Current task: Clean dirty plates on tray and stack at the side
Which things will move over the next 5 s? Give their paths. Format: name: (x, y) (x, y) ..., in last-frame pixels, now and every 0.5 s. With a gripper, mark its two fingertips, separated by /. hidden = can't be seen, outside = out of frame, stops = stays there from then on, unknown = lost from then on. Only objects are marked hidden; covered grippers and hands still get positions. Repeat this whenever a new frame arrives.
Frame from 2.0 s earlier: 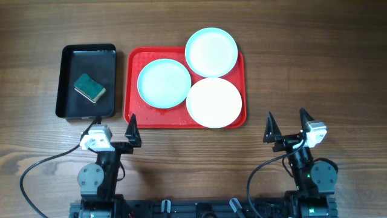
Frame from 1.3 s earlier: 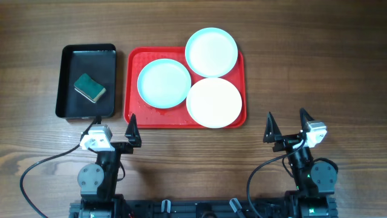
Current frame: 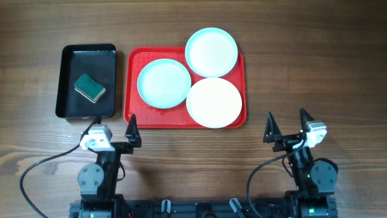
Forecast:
robot's left gripper: (100, 115)/(131, 113) (101, 115)/(132, 114) (103, 115)/(133, 112) (95, 94)/(127, 87) (106, 93)/(137, 87) (101, 80)/(126, 69) (75, 73)/(99, 55) (66, 82)/(88, 63) (60, 84)/(84, 62) stops
robot's right gripper: (270, 113)/(300, 109) (269, 113)/(300, 109) (269, 113)/(299, 109) (267, 99)/(298, 92) (257, 64)/(286, 60) (231, 39)/(255, 35) (199, 41)/(219, 37) (179, 61)/(186, 60) (185, 74)/(191, 73) (186, 75)/(192, 74) (188, 77)/(190, 77)

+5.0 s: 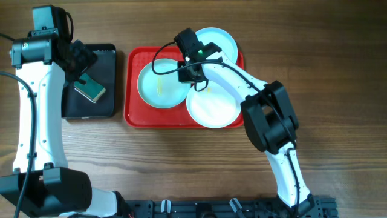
light teal plate: (164, 84) (155, 84) stops
robot's left gripper: (61, 85)/(86, 62) (66, 90)/(90, 69) (78, 88)/(96, 71) (79, 105)/(95, 89) (83, 100)/(97, 85) (87, 99)/(96, 91) (84, 96)/(97, 85) (86, 96)/(96, 88) (91, 93)/(92, 93) (82, 96)/(96, 85) (81, 93)/(94, 84)
robot's right gripper: (188, 77)/(190, 77) (180, 82)/(180, 82) stops

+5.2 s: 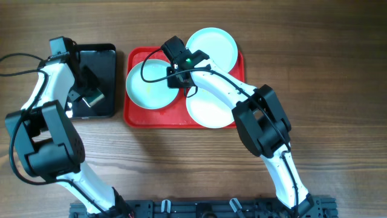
green and yellow sponge: (91, 94) (91, 94) (91, 94) (91, 94) (91, 95) (102, 73) (130, 86) (144, 93) (156, 98) (141, 97) (152, 94)
white plate: (214, 103) (214, 103) (214, 103) (214, 103) (214, 103) (214, 103) (213, 103) (212, 104) (212, 104) (207, 107) (207, 107)
robot's left gripper: (84, 96)/(95, 88) (86, 95)/(94, 89) (86, 95)/(94, 88) (89, 94)/(94, 91) (91, 94)/(91, 94) (100, 66)/(100, 66) (134, 84)/(134, 84) (149, 86)/(149, 86) (157, 96)/(158, 96) (140, 92)/(140, 92) (158, 75)/(158, 75)

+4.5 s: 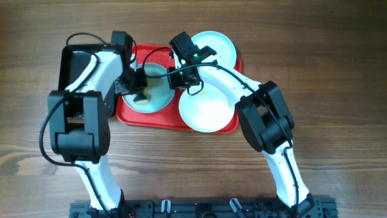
green and yellow sponge: (141, 97) (152, 94) (164, 91) (155, 88) (147, 95) (156, 97) (157, 90) (143, 94) (150, 95) (145, 87) (110, 73)
robot's left gripper: (140, 92)/(140, 92) (158, 75)/(158, 75) (166, 81)/(167, 81) (151, 82)/(151, 82) (141, 95)/(141, 95) (166, 89)/(166, 89) (154, 79)/(154, 79) (132, 96)/(132, 96) (160, 85)/(160, 85) (142, 81)/(142, 81) (91, 50)/(91, 50)

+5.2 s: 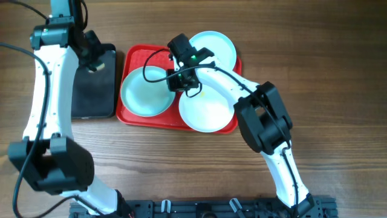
green and yellow sponge: (95, 65) (103, 79) stops
light teal plate: (148, 91) (154, 90) (172, 64) (170, 49) (169, 45) (168, 50) (163, 81) (228, 60) (266, 72) (277, 85) (281, 84)
robot's left gripper: (90, 58)/(91, 58) (98, 72)/(98, 72) stops
robot's right gripper: (172, 88)/(173, 88) (179, 83)/(179, 83) (190, 49)/(190, 49) (183, 46)/(184, 46) (184, 43)/(184, 43) (179, 45)/(179, 45) (182, 59)/(182, 59) (257, 45)/(257, 45) (299, 81)/(299, 81) (301, 93)/(310, 99) (276, 70)/(289, 74)

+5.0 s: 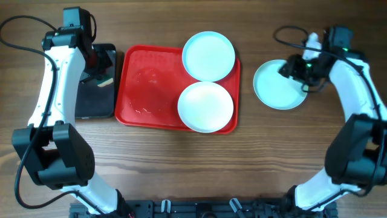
green and yellow sponge: (105, 79) (105, 79) (105, 79) (105, 79) (105, 79) (105, 79) (105, 79) (106, 79) (111, 78) (122, 80) (130, 82)
white plate: (206, 107) (206, 107) (206, 107) (207, 106) (208, 104) (206, 104) (206, 104) (193, 106) (158, 106) (160, 102) (161, 99)
robot's left gripper: (100, 73)/(100, 73) (100, 73)/(100, 73) (100, 73)/(100, 73) (100, 72)/(100, 72) (100, 72)/(100, 72) (100, 72)/(100, 72) (100, 72)/(100, 72) (100, 72)/(100, 72) (107, 71)/(107, 71) (124, 68)/(124, 68) (129, 75)/(129, 75)
robot's right gripper: (276, 70)/(289, 74) (237, 92)/(246, 92) (238, 97)/(242, 98) (241, 93)/(241, 93) (235, 94)/(248, 94) (234, 92)/(246, 93) (229, 105)/(236, 105) (218, 94)/(218, 94) (186, 103)/(186, 103) (187, 96)/(191, 96) (186, 97)/(187, 97)

